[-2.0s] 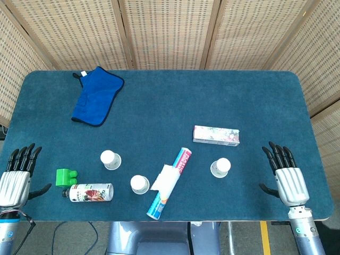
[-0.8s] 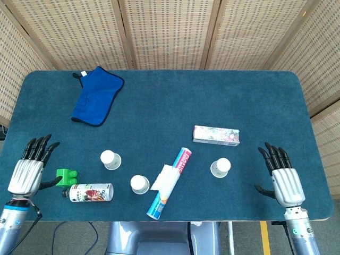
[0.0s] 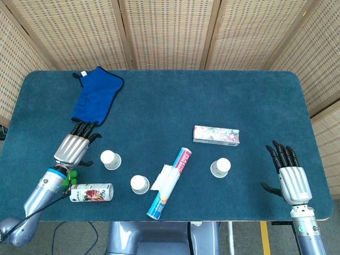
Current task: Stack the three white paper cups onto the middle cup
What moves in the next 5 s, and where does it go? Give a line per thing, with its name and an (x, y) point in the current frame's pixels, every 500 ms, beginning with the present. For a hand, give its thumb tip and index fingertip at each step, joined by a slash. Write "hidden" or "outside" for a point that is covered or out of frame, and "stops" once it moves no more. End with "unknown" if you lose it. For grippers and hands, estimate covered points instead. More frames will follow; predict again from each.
white paper cup: (110, 160) (110, 160) (111, 160) (113, 161) (125, 165) (134, 176) (137, 182) (137, 183) (140, 184) stops
left robot hand: (93, 163)/(101, 137) (97, 166)/(107, 141) (102, 167)/(113, 144) (104, 168)/(113, 150) (113, 174)/(124, 155) (122, 183)/(134, 164) (124, 188)/(138, 170) (124, 188)/(138, 169) (124, 185)/(139, 158) (98, 180)/(105, 147) (68, 186)/(68, 152)
right robot hand: (261, 183)/(267, 146) (262, 183)/(268, 145) (263, 182)/(269, 144) (263, 182)/(270, 144) (263, 182)/(269, 144) (263, 182)/(270, 144) (264, 181)/(272, 143) (265, 181)/(273, 143) (265, 181)/(272, 144) (262, 183)/(266, 147) (252, 187)/(251, 156)

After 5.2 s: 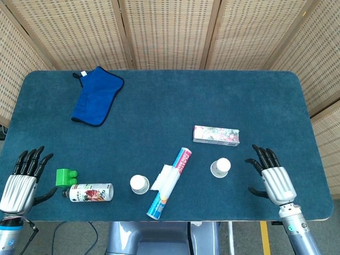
white paper cup: (220, 168) (220, 168) (220, 168) (220, 169) (215, 160) (183, 166) (161, 168) (148, 175) (138, 182) stops
right robot hand: (249, 189)/(245, 160) (231, 182)/(221, 154) (231, 176)/(223, 150) (226, 177)/(221, 158) (222, 169)/(216, 150) (192, 175)/(183, 156) (170, 177)/(161, 158) (157, 183)/(146, 165) (147, 190)/(135, 172) (148, 190)/(137, 172) (149, 191)/(138, 173)

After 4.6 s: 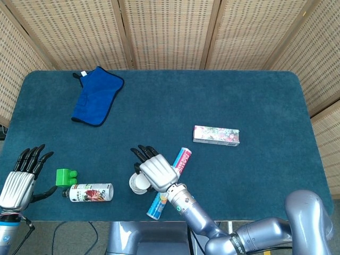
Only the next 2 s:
right robot hand: (148, 190)/(138, 172) (149, 191)/(138, 173) (146, 190)/(135, 172) (144, 191)/(132, 170) (161, 182)/(148, 156)

